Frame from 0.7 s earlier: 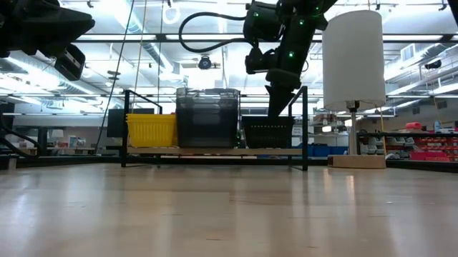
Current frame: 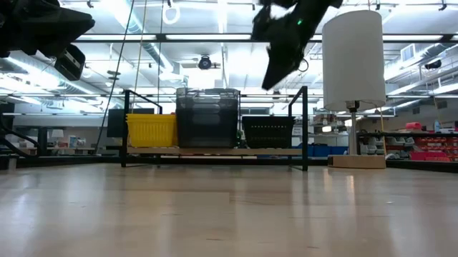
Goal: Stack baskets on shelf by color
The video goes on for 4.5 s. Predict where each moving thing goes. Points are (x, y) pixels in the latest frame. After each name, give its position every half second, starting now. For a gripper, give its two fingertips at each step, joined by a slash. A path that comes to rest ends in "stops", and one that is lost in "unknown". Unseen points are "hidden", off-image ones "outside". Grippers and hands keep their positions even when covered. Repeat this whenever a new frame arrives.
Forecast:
robot's right gripper: (263, 90)/(264, 91) (283, 63)/(283, 67) (320, 67)/(319, 72) (331, 80)/(330, 85) (329, 83)/(329, 88) stops

